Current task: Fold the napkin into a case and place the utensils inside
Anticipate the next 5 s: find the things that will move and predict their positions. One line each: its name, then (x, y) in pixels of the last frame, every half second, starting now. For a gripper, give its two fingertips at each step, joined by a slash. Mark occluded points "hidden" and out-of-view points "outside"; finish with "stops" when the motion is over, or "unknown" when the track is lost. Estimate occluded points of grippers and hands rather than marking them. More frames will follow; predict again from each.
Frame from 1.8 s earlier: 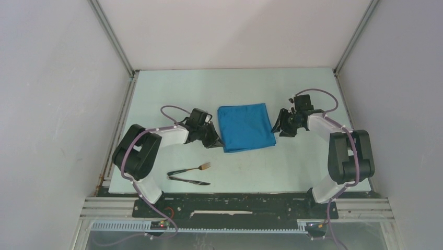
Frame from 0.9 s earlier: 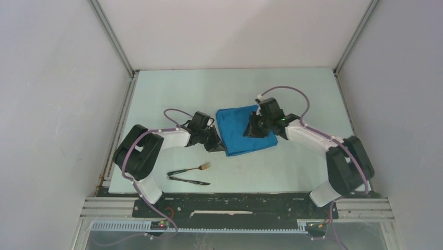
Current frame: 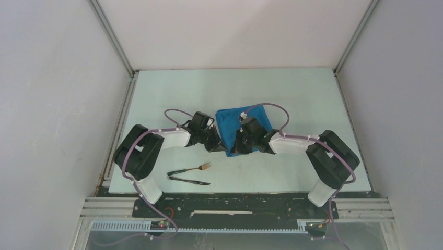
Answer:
robot's left gripper: (228, 149)/(228, 149) (228, 149)/(228, 149) (229, 154)/(229, 154) (229, 154)/(229, 154) (221, 149)/(224, 147) (225, 121)/(225, 121) (220, 117)/(220, 117) (217, 121)/(217, 121) (221, 122)/(223, 121) (195, 110)/(201, 106) (180, 131)/(187, 126)
robot's right gripper: (231, 152)/(231, 152) (232, 155)/(232, 155) (232, 155)/(232, 155) (232, 148)/(235, 148) (233, 150)/(235, 151) (233, 150)/(235, 151) (233, 150)/(235, 151) (245, 138)/(251, 140) (263, 141)/(270, 144) (241, 136)/(256, 133) (224, 154)/(235, 148)

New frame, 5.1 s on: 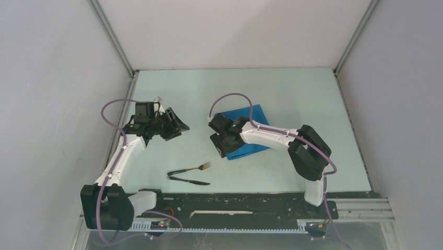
robot's left gripper: (181, 133)/(188, 128) (183, 134)/(189, 129) (183, 133)/(189, 128) (186, 134)/(192, 129) (195, 138)/(200, 128) (197, 137)/(202, 128) (195, 136)/(200, 127) (195, 136)/(199, 128) (195, 138)/(200, 129) (206, 133)/(212, 123) (211, 126)/(216, 117)
robot's right gripper: (224, 155)/(233, 149) (225, 158)/(233, 153) (228, 156)/(231, 154) (231, 153)/(231, 153) (231, 149)/(231, 149) (223, 153)/(235, 146) (224, 155)/(235, 150) (230, 155)/(233, 154) (232, 154)/(232, 154) (235, 150)/(235, 150) (241, 147)/(241, 147)

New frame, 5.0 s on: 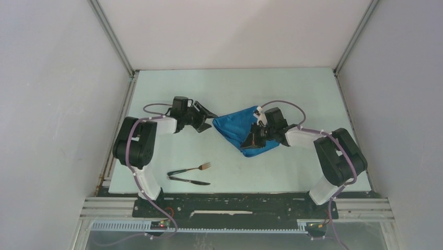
blue cloth napkin: (247, 131) (248, 130) (248, 130) (248, 130) (247, 131) (242, 136) (232, 142) stops
robot's left gripper: (212, 125)/(217, 117) (214, 125)/(219, 118) (216, 126)/(219, 122) (217, 122)/(217, 122) (222, 115)/(222, 115) (209, 131)/(209, 131) (199, 137)/(202, 135) (204, 121)/(204, 121) (216, 129)/(216, 129) (213, 129)/(213, 129) (197, 125)/(207, 121)
robot's right gripper: (241, 147)/(241, 147) (244, 144)/(244, 144) (244, 144)/(244, 144) (245, 146)/(245, 146) (251, 147)/(251, 147) (237, 158)/(237, 158) (228, 165)/(228, 165) stops

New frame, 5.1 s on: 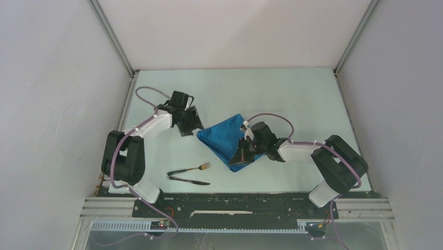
blue cloth napkin: (231, 142) (231, 142) (233, 142) (235, 143) (238, 142) stops
robot's left gripper: (193, 133)/(203, 128) (195, 139)/(203, 134) (199, 136)/(200, 135) (208, 125)/(209, 124) (216, 121)/(218, 120) (220, 120)/(221, 120) (220, 120)/(222, 119) (212, 117)/(216, 115) (226, 122)/(226, 122) stops
robot's right gripper: (229, 163)/(229, 163) (230, 163)/(230, 163) (232, 165)/(232, 165) (238, 163)/(238, 163) (244, 160)/(244, 160) (246, 159)/(246, 159) (248, 161)/(248, 161) (248, 159)/(248, 159) (248, 158)/(248, 158) (249, 156)/(249, 156) (250, 153)/(258, 154)

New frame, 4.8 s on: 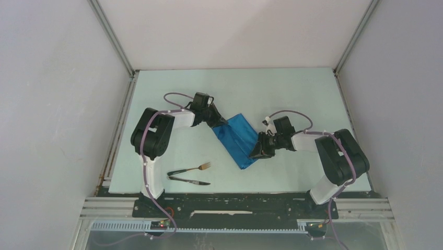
robot's right gripper: (249, 156)/(252, 157) (246, 151)/(251, 151) (246, 159)/(252, 160) (247, 158)/(250, 159) (250, 157)/(250, 157) (253, 156)/(253, 156) (254, 155)/(254, 155) (255, 154)/(255, 154) (250, 146)/(256, 146) (222, 140)/(228, 142) (217, 140)/(223, 142)

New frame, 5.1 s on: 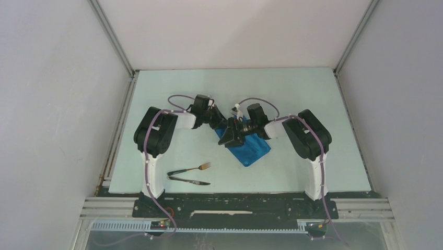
robot's left gripper: (231, 125)/(231, 125) (231, 124)/(231, 124) (231, 124)/(231, 123) (228, 119)/(234, 114) (228, 128)/(228, 128) (229, 129)/(231, 127) (223, 121)/(224, 121) (225, 124)/(225, 124) (222, 118)/(223, 117) (223, 124)/(223, 124) (223, 124)/(223, 124)
robot's right gripper: (219, 143)/(224, 146) (229, 155)/(234, 158) (235, 158)/(240, 161) (245, 143)/(251, 145) (243, 148)/(249, 150) (237, 150)/(245, 151) (219, 142)/(224, 144) (218, 142)/(223, 144) (211, 130)/(217, 132) (212, 134)/(218, 136) (224, 150)/(230, 152)

